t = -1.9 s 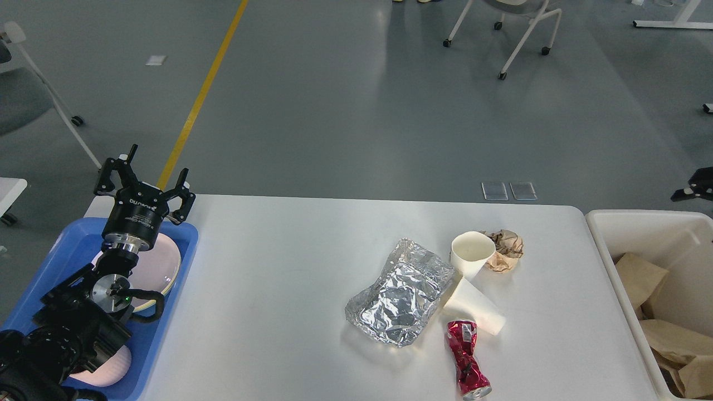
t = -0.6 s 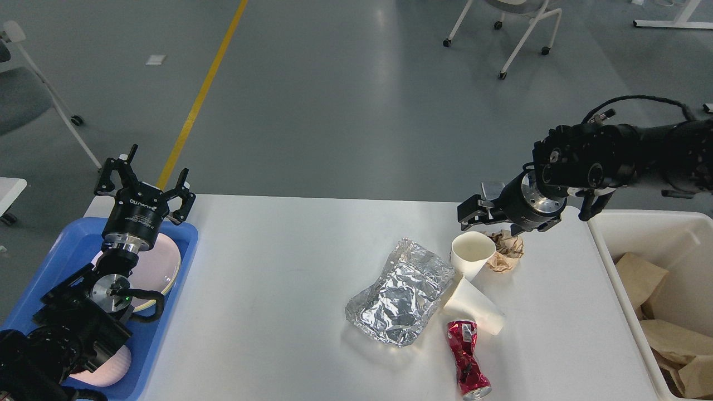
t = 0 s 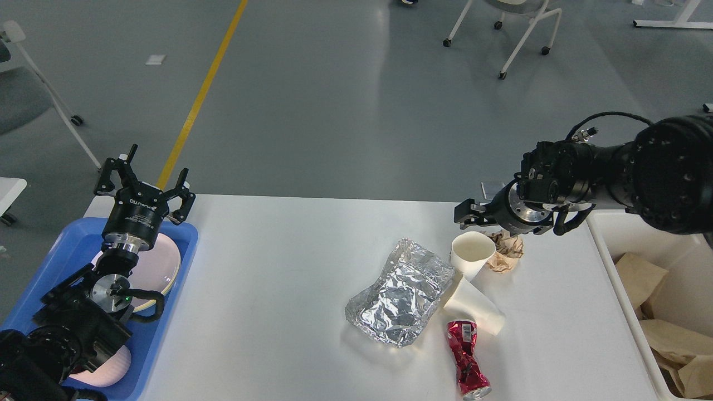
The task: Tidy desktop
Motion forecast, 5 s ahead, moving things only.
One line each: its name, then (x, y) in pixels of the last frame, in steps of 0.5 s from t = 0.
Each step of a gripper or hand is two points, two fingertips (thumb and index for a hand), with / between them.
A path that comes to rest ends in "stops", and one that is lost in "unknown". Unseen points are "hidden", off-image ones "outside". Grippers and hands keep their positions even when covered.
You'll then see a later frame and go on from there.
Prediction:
white paper cup: (471, 255) (471, 255) (471, 255) (473, 255) (478, 255) (494, 231) (531, 166) (619, 107) hidden hidden hidden
white paper cup: (474, 306) (474, 306) (474, 306) (479, 311) (492, 321) stops
robot's right gripper: (462, 227)/(507, 233) (473, 247)/(513, 254) (475, 243)/(510, 248) (490, 258)/(498, 259) (494, 268)/(494, 268) (513, 226)/(513, 226) (551, 168)/(551, 168) (628, 116)/(628, 116) outside outside outside

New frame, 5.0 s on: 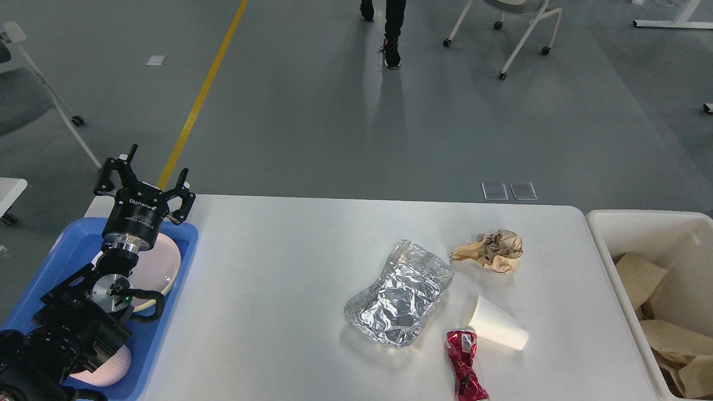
white paper cup: hidden (683, 289) (645, 296) (631, 299) stops
hand on the left: outside outside outside outside outside (286, 2)/(282, 4) outside outside outside outside (217, 20)/(212, 26)
hand on the right: outside outside outside outside (446, 14)/(452, 21) (406, 24)/(411, 31) (352, 50)/(358, 56) (266, 38)/(262, 44) (252, 58)/(242, 64) (285, 69)/(271, 84) (357, 34)/(359, 41)
robot's right gripper: outside outside (711, 256)/outside outside (624, 234)/(674, 263) (522, 249)/(573, 265) (489, 211)/(532, 230) (502, 239)/(543, 256) (490, 255)/(528, 270) (483, 243)/(514, 255) (495, 257)/(521, 266)

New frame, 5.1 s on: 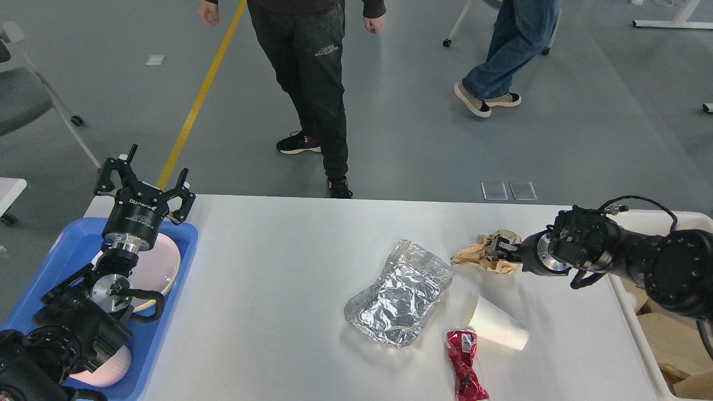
crumpled brown paper: (491, 251) (487, 254) (488, 241) (534, 211) (595, 152) (675, 138) hidden (705, 271) (690, 278) (658, 300) (658, 337)
hand on the left: (217, 20)/(212, 26) (245, 49)/(240, 55) (222, 68)/(216, 74) (176, 113)/(170, 120) (214, 132)/(208, 138) (284, 104)/(280, 110) (341, 98)/(337, 104) (363, 87)/(357, 95) (349, 92)/(343, 99) (331, 94)/(326, 99) (297, 97)/(290, 95)
hand on the right: (368, 28)/(372, 33) (384, 52)/(389, 61) (374, 49)/(380, 58) (316, 48)/(320, 56) (289, 34)/(293, 41) (309, 22)/(313, 28) outside outside outside outside outside
robot's right gripper: (495, 258)/(519, 266) (500, 271)/(500, 271) (495, 265)/(495, 265) (553, 223)/(553, 223) (623, 167)/(623, 167) outside outside outside outside outside outside

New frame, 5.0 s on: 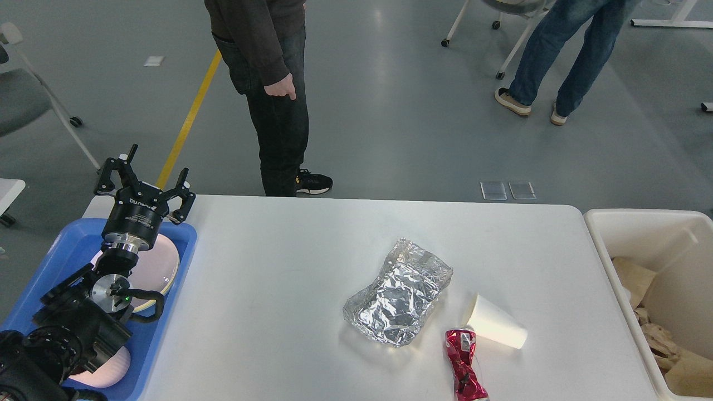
hand on the left: (294, 97)/(286, 95) (262, 110)/(254, 106) (252, 150)/(245, 148) (265, 173)/(257, 172) (295, 165)/(287, 162) (337, 173)/(329, 170) (381, 182)/(373, 180) (384, 184)/(376, 183) (372, 184)/(364, 182) (336, 157)/(329, 153) (247, 115)/(241, 119)
hand on the right: outside (308, 35)/(311, 41) (327, 62)/(332, 69) (332, 67)/(337, 72) (386, 81)/(391, 88) (427, 54)/(438, 61) (466, 28)/(483, 35) outside outside outside (403, 68)/(411, 69)
robot's right gripper: outside (667, 242)/outside (555, 207)/(598, 237) (538, 228)/(587, 254) (556, 236)/(605, 265) (551, 250)/(603, 266) (529, 259)/(576, 270) (523, 285)/(567, 311) (547, 277)/(587, 316) (597, 295)/(649, 330) (590, 273)/(635, 317)

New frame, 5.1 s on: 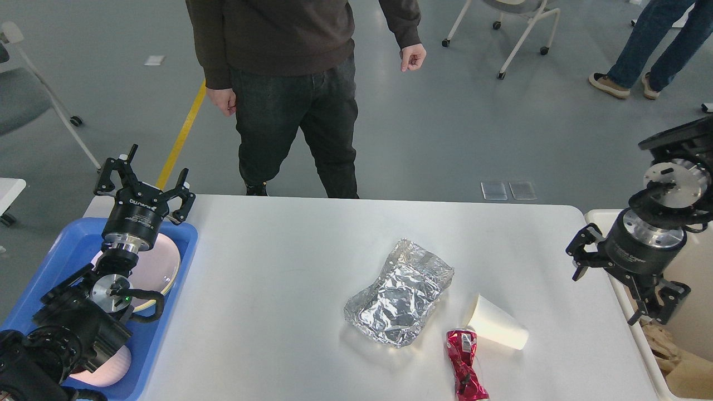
white paper cup: (496, 324) (496, 324) (496, 324) (496, 324) (496, 324) (496, 324) (491, 323) (490, 325) (490, 325) (535, 283) (617, 254)
hand on the left: (234, 109)/(228, 115) (167, 92)/(160, 99) (141, 58)/(135, 62) (113, 28)/(107, 31) (61, 34)/(54, 40) (9, 19)/(4, 26) outside outside outside outside outside
hand on the right: (403, 68)/(411, 69) (305, 29)/(312, 36) outside outside (192, 15)/(201, 27) (85, 36)/(79, 41) (56, 74)/(50, 81) outside outside outside outside
robot's right gripper: (581, 280)/(630, 321) (560, 275)/(617, 309) (574, 299)/(603, 348) (509, 304)/(527, 351) (502, 309)/(519, 353) (501, 302)/(517, 345) (490, 303)/(505, 345) (489, 318)/(494, 333) (485, 319)/(487, 325) (524, 274)/(529, 283) (621, 229)/(634, 240)

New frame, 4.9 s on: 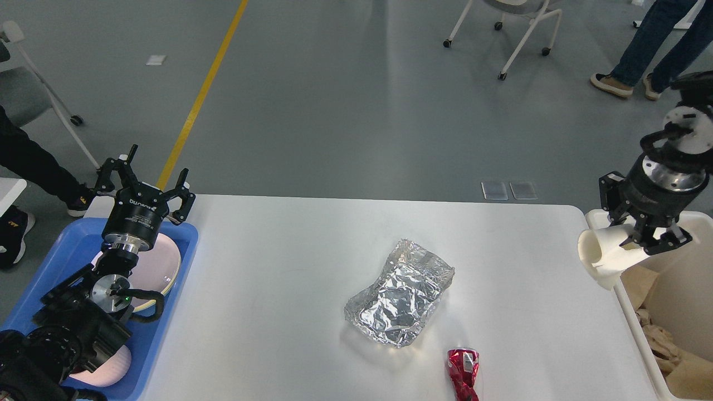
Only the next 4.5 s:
white paper cup: (610, 253) (640, 256) (698, 264) hidden (706, 320) hidden (711, 324) (706, 332) (702, 304) (708, 278)
hand on the right: outside (15, 56)/(10, 63) (31, 34)/(39, 43) (17, 44)/(19, 53) (7, 45)/(5, 53) (10, 101)/(14, 109) outside (17, 48)/(13, 59) (53, 44)/(63, 53) (220, 69)/(233, 79)
robot's right gripper: (606, 237)/(617, 248) (629, 236)/(643, 245) (701, 245)/(712, 249) outside outside outside (711, 296)/outside (696, 301)/outside (690, 261)/outside (696, 248)/outside

